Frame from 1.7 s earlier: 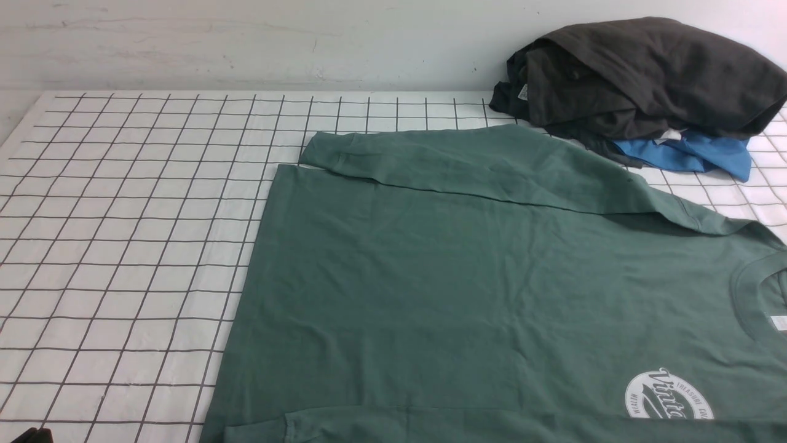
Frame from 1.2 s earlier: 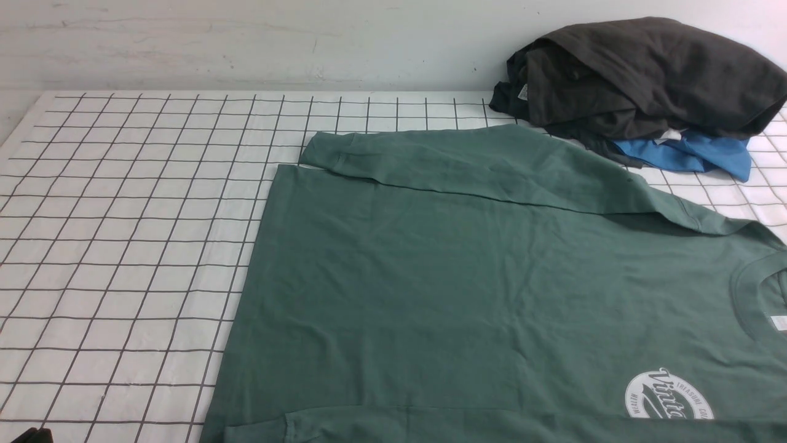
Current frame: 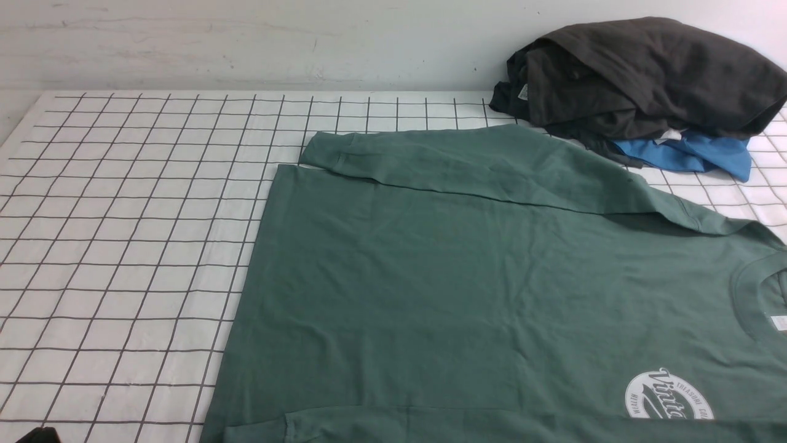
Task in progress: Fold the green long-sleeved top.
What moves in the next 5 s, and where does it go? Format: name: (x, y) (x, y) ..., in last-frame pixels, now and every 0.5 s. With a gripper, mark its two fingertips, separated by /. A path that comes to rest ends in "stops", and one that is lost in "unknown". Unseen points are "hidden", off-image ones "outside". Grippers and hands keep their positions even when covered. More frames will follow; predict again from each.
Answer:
robot's left gripper: outside (105, 417)/(105, 417) (60, 368)/(60, 368) (77, 354)/(77, 354) (183, 437)/outside (202, 438)/outside (231, 439)/outside outside (251, 427)/(254, 428) (281, 272)/(283, 273) (285, 266)/(289, 268)
robot's right gripper: outside outside outside outside (701, 399)/(701, 399) outside outside outside outside outside outside

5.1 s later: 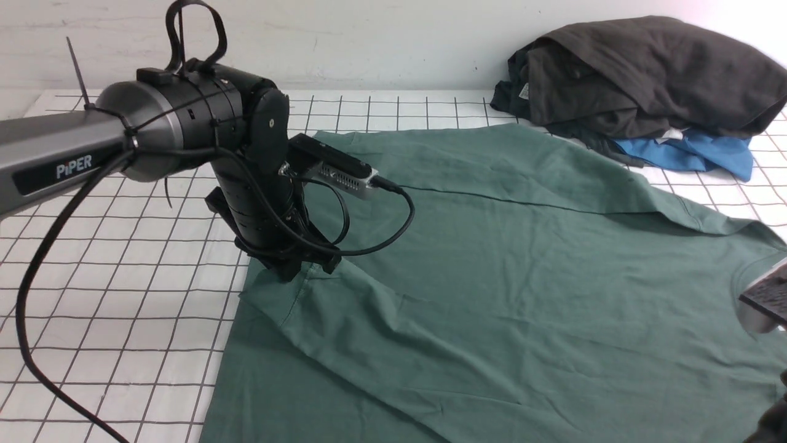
robot's left gripper: (284, 268)/(292, 273) (261, 198)/(305, 215) (288, 139)/(329, 143) (308, 153)/(344, 153) (324, 146)/(326, 146) (319, 113)/(321, 113) (282, 228)/(285, 228) (249, 306)/(266, 311) (257, 401)/(278, 435) outside outside
robot's right gripper: outside (743, 315)/(743, 315) (677, 237)/(677, 237) (680, 243)/(680, 243) (679, 243)/(679, 243) (696, 242)/(696, 242) (759, 206)/(759, 206) (759, 234)/(759, 234) (708, 304)/(708, 304) outside outside

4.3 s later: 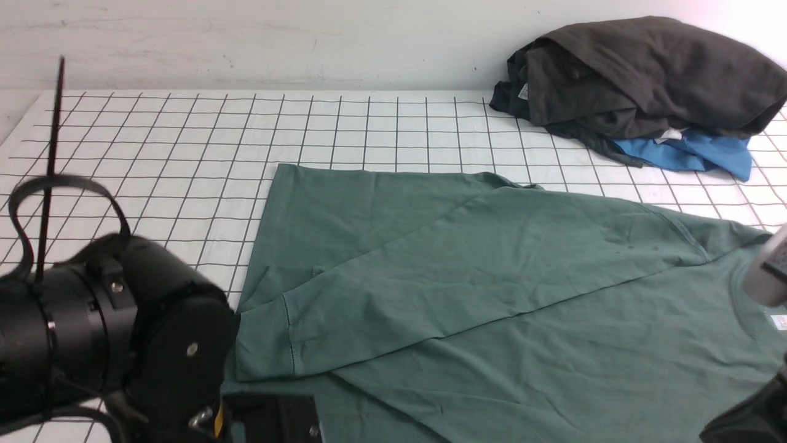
green long-sleeved top: (498, 317) (498, 317) (498, 317) (498, 317) (497, 318) (497, 319) (485, 323) (471, 328) (465, 330) (465, 330) (460, 311)
robot's left gripper: outside outside outside outside outside outside outside outside outside outside (155, 349)/(156, 353)
robot's right gripper: (713, 439)/(713, 439) outside outside outside outside outside outside/(739, 438) outside outside outside (715, 354)/(715, 351)

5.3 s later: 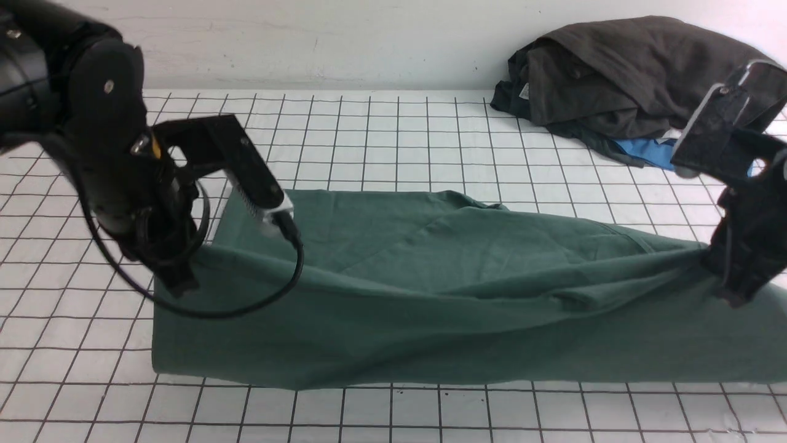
green long-sleeved top: (457, 299) (462, 269) (468, 257) (477, 261) (477, 262) (477, 262) (477, 263) (477, 263) (520, 262) (468, 254) (436, 263)
robot's left gripper: (168, 252)/(170, 255) (196, 165)/(198, 167) (226, 173)/(228, 175) (194, 138)/(229, 160) (240, 161)/(248, 164) (237, 275)/(237, 275) (236, 279)/(236, 279) (236, 281)/(236, 281) (221, 214)/(221, 214) (169, 122)/(169, 122) (128, 96)/(128, 96)
robot's right gripper: (715, 266)/(716, 264) (659, 194)/(660, 192) (623, 198)/(624, 197) (625, 173)/(650, 162) (666, 154)/(670, 153) outside (724, 304)/outside (735, 305)/(763, 305) outside (509, 114)/(511, 113) (312, 263)/(316, 260)

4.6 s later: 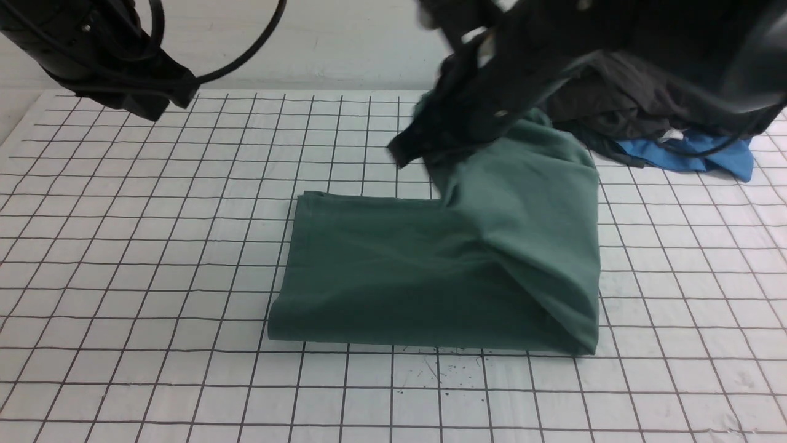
green long-sleeved top: (453, 252) (430, 267) (421, 272) stops
robot's left gripper: (151, 105)/(151, 105) (130, 101)/(130, 101) (223, 143)/(223, 143) (366, 224)/(366, 224) (322, 236)/(322, 236) (293, 158)/(293, 158) (151, 206)/(151, 206) (36, 349)/(36, 349) (27, 387)/(27, 387) stops
robot's right gripper: (418, 158)/(420, 157) (301, 277)/(313, 269) (379, 179)/(411, 157) (550, 241)/(550, 241) (522, 238)/(522, 238) (537, 187)/(537, 187) (640, 111)/(640, 111) (772, 127)/(772, 127) outside outside (776, 219)/(776, 219)

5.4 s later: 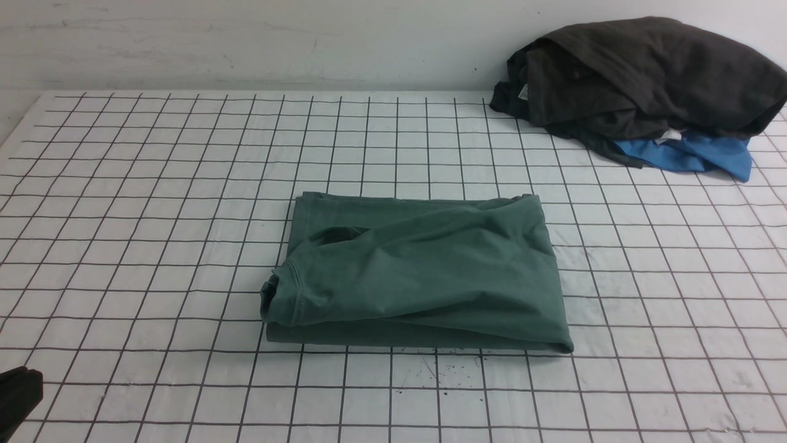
robot's left gripper: (28, 387)/(28, 387) (28, 387)/(28, 387) (28, 387)/(28, 387) (28, 387)/(28, 387) (29, 387)/(29, 387) outside (4, 439)/(4, 439) stops

